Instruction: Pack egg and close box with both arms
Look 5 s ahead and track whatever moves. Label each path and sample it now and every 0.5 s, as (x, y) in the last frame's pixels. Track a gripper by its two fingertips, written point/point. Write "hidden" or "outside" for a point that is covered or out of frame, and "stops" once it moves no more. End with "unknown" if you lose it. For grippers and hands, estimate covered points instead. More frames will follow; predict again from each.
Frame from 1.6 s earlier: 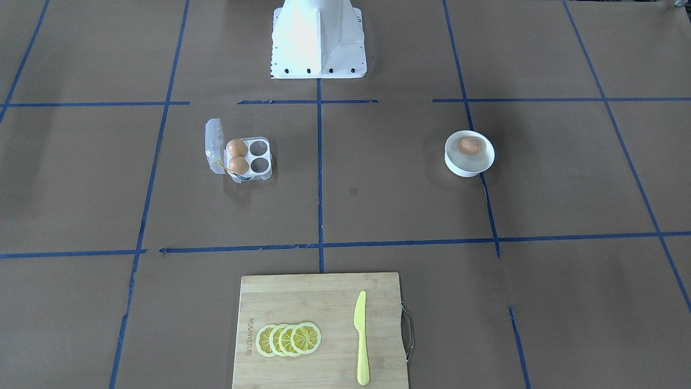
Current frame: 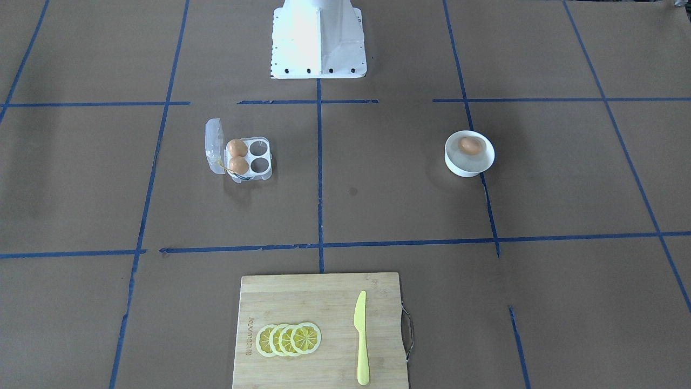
robot's left gripper: outside outside (619, 186)/(579, 157) (507, 167)/(486, 145) (482, 160)/(466, 142) (493, 159)/(477, 141) (490, 159)/(475, 142) (482, 156)/(468, 139) (475, 161)/(462, 145) stops

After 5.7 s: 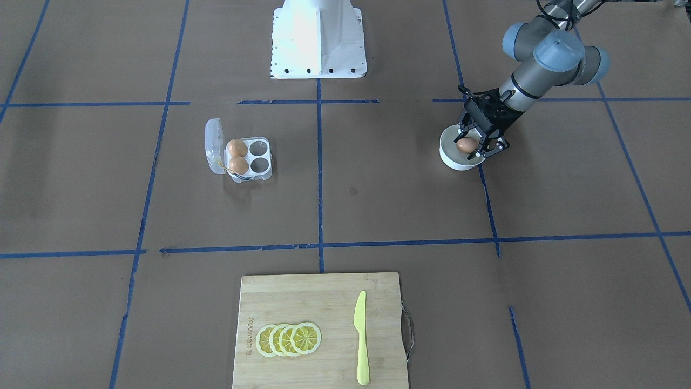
brown egg: (466, 145) (433, 147) (399, 150) (352, 148) (300, 146) (258, 144) stops
robot's left gripper: (469, 159)/(457, 144) (466, 160)/(453, 144) (413, 167)/(399, 148) (338, 167)/(324, 147) (278, 160)/(263, 142) (262, 163)/(246, 147) (257, 159)/(242, 143) (257, 159)/(241, 143) (265, 161)/(237, 134) (276, 165)/(248, 134) (388, 182)/(353, 155)

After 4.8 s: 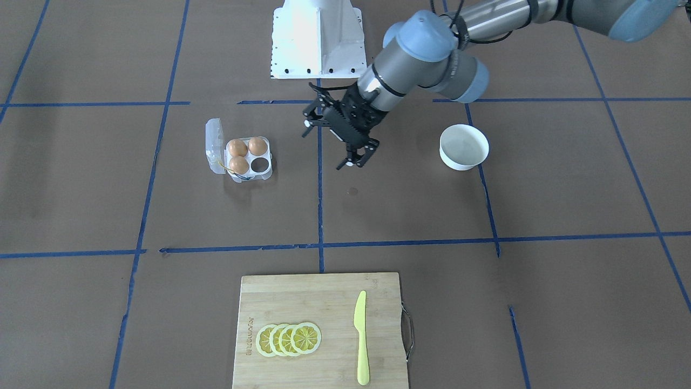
robot's left gripper: (339, 171)/(308, 142) (480, 205)/(436, 182) outside/(646, 210) outside outside stops
robot's right gripper: outside outside outside outside outside (39, 150)/(6, 158) (150, 154)/(150, 154) (242, 159)/(242, 159) (234, 170)/(224, 171) (172, 168)/(130, 171) (30, 157)/outside

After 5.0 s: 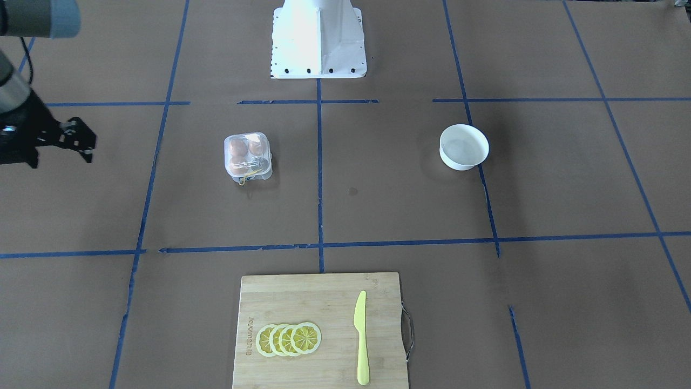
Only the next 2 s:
robot's right gripper: (42, 160)/outside outside outside outside outside

